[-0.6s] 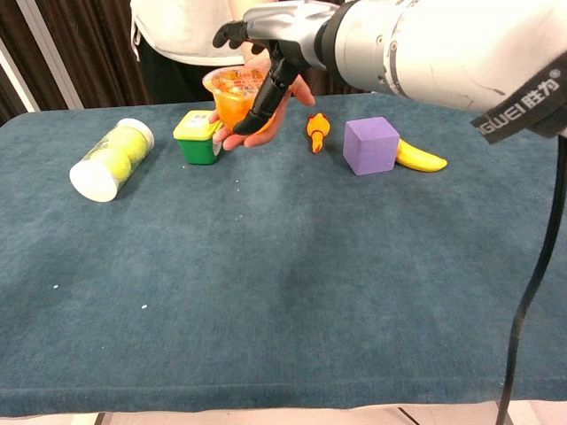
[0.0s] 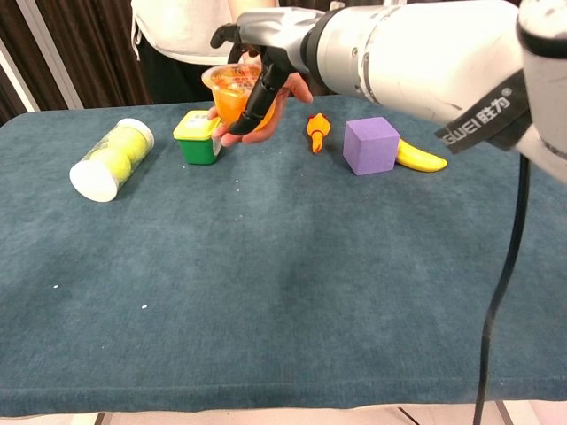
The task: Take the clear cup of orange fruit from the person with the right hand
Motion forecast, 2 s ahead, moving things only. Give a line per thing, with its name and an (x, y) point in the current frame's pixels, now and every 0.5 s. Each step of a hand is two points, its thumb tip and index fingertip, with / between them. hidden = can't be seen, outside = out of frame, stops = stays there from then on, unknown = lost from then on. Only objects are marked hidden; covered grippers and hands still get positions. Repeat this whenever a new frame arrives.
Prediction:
clear cup of orange fruit: (240, 96) (243, 99) (315, 43) (454, 177) (451, 242)
robot hand (right): (231, 130)/(214, 44) (221, 122)/(213, 69) (289, 71)/(270, 2) (442, 204)/(415, 145) (466, 279)/(418, 195)
human hand (left): (309, 100)/(245, 140) (302, 116)/(245, 141) (314, 94)/(252, 127) (338, 83)/(291, 127) (344, 81)/(306, 127)

